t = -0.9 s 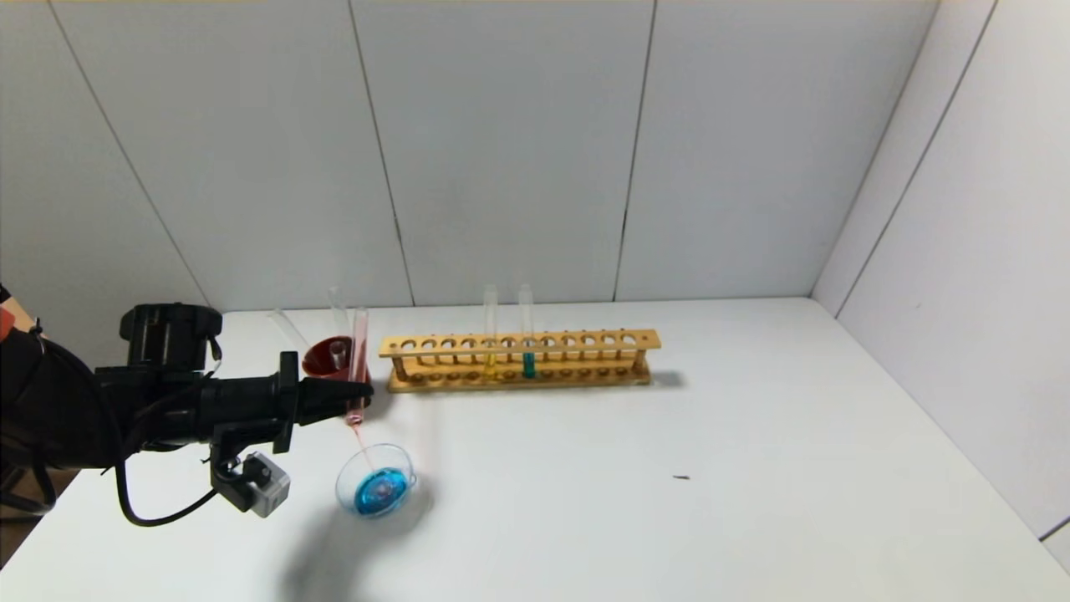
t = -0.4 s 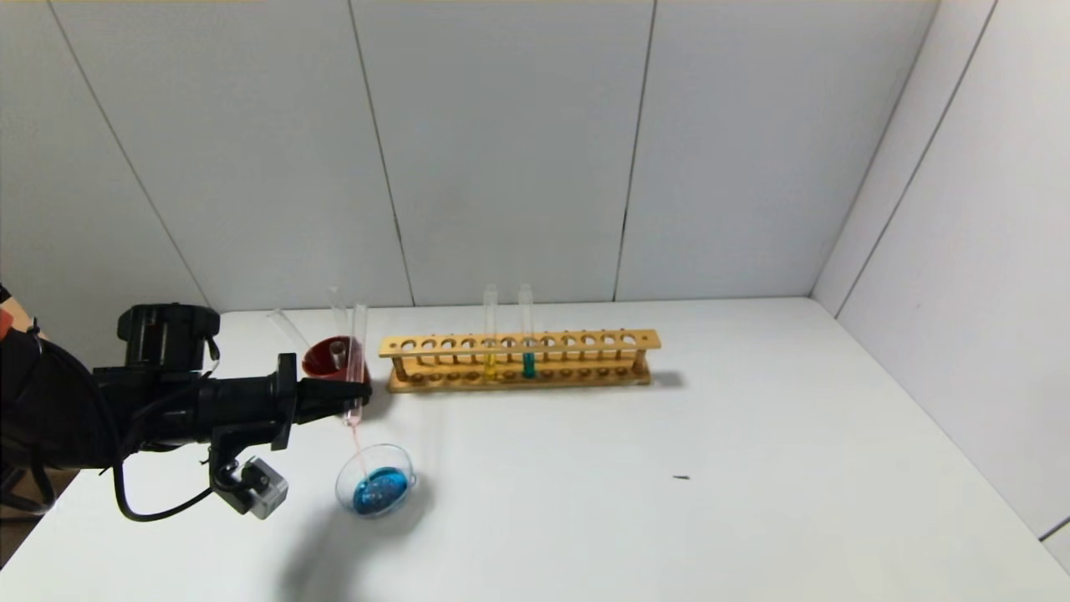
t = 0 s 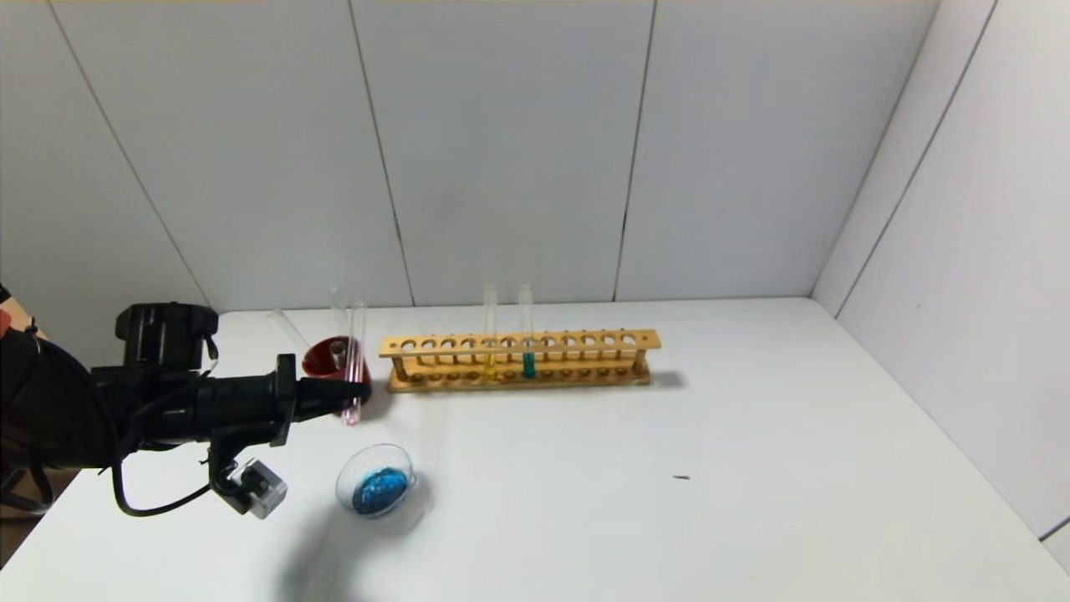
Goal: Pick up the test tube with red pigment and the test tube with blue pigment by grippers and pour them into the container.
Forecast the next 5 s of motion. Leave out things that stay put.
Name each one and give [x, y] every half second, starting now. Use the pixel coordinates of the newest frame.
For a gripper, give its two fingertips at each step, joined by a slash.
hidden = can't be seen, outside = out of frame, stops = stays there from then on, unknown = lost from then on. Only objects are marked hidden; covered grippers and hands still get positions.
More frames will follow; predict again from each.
clear test tube with red pigment: [354, 363] [354, 353] [354, 353] [364, 366] [331, 304] hidden hidden [319, 306] [321, 321] [323, 331] [326, 340]
robot's left gripper: [364, 394]/[361, 400] [364, 388]/[362, 394] [364, 388]/[362, 394] [376, 401]/[374, 409] [355, 309]/[356, 321] [336, 235]/[347, 245] [283, 236]/[297, 238] [317, 272]/[329, 273] [321, 283]/[333, 284] [321, 292]/[332, 292] [324, 303]/[335, 303]

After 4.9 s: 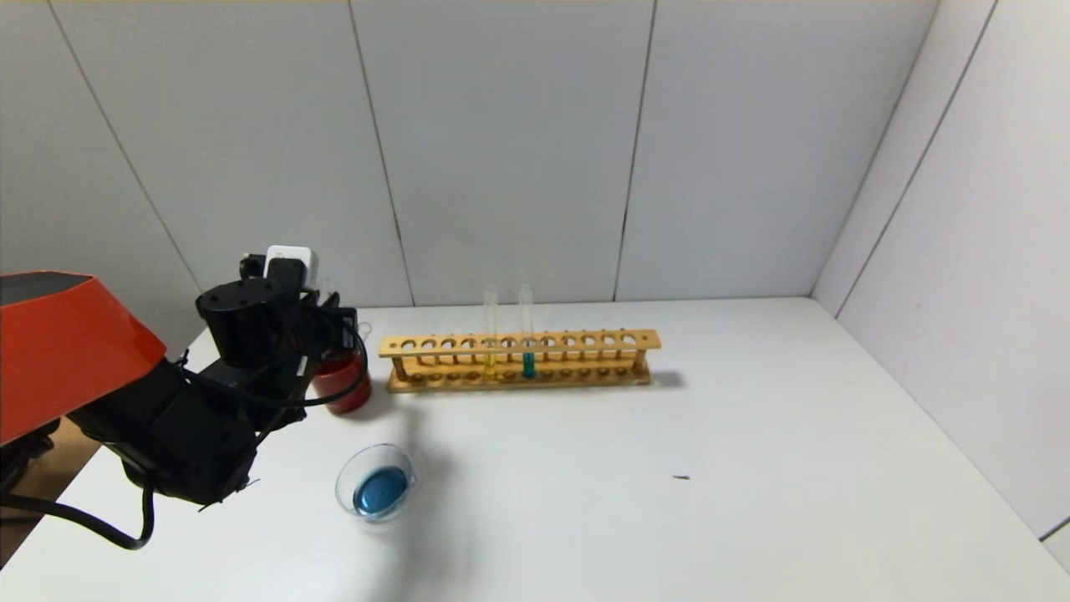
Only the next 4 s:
robot's left gripper: [324, 300]/[335, 300] [323, 309]/[336, 309] [302, 305]/[358, 307] [284, 282]/[361, 287] [210, 240]/[309, 253] outside/[108, 312] outside outside outside

